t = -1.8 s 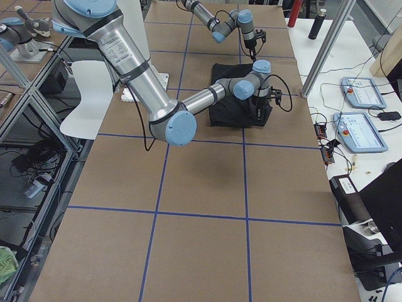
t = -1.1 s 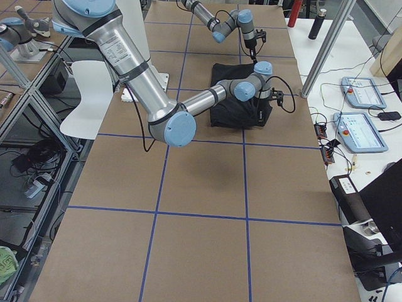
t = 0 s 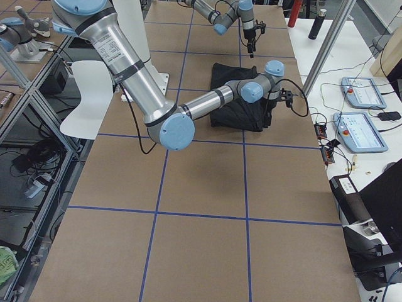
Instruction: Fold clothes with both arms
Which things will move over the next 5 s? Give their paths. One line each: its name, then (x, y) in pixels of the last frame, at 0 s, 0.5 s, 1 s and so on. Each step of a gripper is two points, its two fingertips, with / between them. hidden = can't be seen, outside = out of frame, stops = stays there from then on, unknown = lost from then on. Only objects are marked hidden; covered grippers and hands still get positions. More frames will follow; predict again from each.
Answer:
black garment: (239, 98) (239, 98) (239, 98) (239, 98) (239, 98) (240, 95) (240, 90) (243, 87) (247, 84) (251, 81) (253, 80)
robot's left gripper: (250, 51)/(248, 57) (229, 54)/(225, 57) (216, 62)/(213, 65) (216, 65)/(214, 67) (215, 66)/(215, 67) (218, 64)/(218, 64) (238, 53)/(238, 53) (262, 52)/(262, 52) (274, 53)/(274, 53) (278, 45)/(276, 49) (272, 40)/(267, 46)
robot's right gripper: (263, 115)/(264, 128) (258, 115)/(260, 128) (258, 114)/(260, 128) (258, 113)/(260, 127) (258, 113)/(260, 126) (258, 113)/(260, 126) (258, 112)/(260, 125) (258, 112)/(260, 125) (258, 112)/(260, 125) (257, 109)/(258, 122) (253, 98)/(251, 110)

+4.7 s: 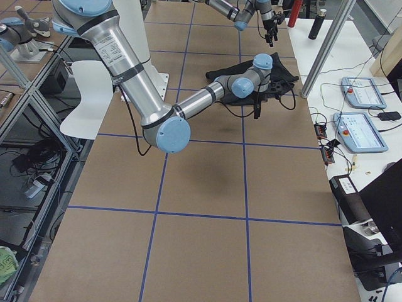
black garment: (252, 80) (253, 80) (254, 80) (255, 81) (255, 81) (255, 81) (255, 81) (255, 81) (251, 82) (242, 84) (234, 87)
robot's left gripper: (276, 42)/(272, 48) (270, 40)/(265, 46) (266, 40)/(261, 46) stops
robot's right gripper: (255, 105)/(256, 118) (252, 94)/(249, 105) (248, 90)/(244, 101) (241, 92)/(236, 102) (238, 96)/(233, 107) (236, 98)/(232, 108) (235, 100)/(233, 106) (234, 101)/(232, 104) (232, 100)/(231, 100) (214, 94)/(213, 95) (200, 93)/(200, 94)

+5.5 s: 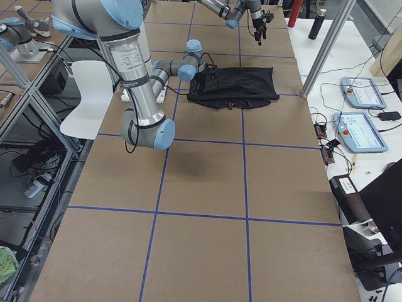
robot's right gripper: (204, 88)/(202, 95) (203, 84)/(204, 94) (204, 85)/(207, 92) (204, 90)/(208, 95) (205, 92)/(210, 95) (208, 94)/(212, 96) (204, 93)/(208, 96) (200, 84)/(204, 86) (195, 87)/(198, 89) (193, 91)/(196, 93) (191, 93)/(194, 94)

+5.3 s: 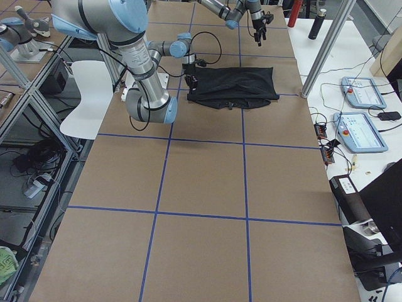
robot's right gripper: (192, 94)/(194, 94) (195, 93)/(195, 94) (196, 93)/(196, 93) (190, 100)/(190, 100) (194, 92)/(194, 92) (189, 90)/(192, 92) (189, 93)/(193, 95) (192, 95)/(194, 96) (192, 95)/(193, 95) (194, 94)/(194, 94) (184, 100)/(184, 101)

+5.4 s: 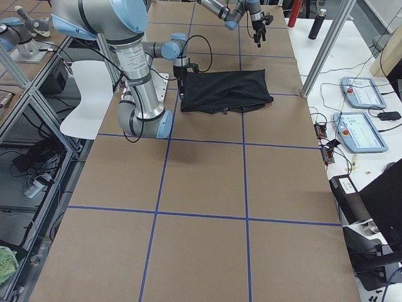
robot's left gripper: (264, 42)/(259, 48) (261, 46)/(257, 52) (245, 50)/(243, 53) (218, 56)/(218, 57) (193, 63)/(196, 62) (187, 68)/(193, 67) (181, 73)/(186, 73) stops
robot's right gripper: (183, 96)/(184, 99) (194, 87)/(195, 94) (202, 86)/(199, 96) (203, 88)/(198, 100) stops

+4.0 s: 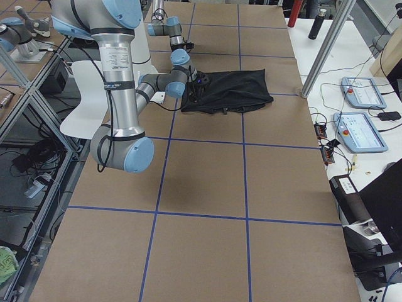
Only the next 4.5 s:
robot's left gripper: (182, 75)/(184, 75) (182, 75)/(185, 75) (184, 75)/(184, 75) (183, 68)/(183, 68) (183, 67)/(183, 67) stops
robot's right gripper: (205, 88)/(198, 101) (205, 88)/(198, 101) (205, 88)/(198, 102) (198, 90)/(192, 103) (195, 96)/(189, 107) (196, 96)/(189, 107) (195, 97)/(189, 108) (195, 98)/(190, 105) (193, 101)/(193, 101) (191, 97)/(190, 97)

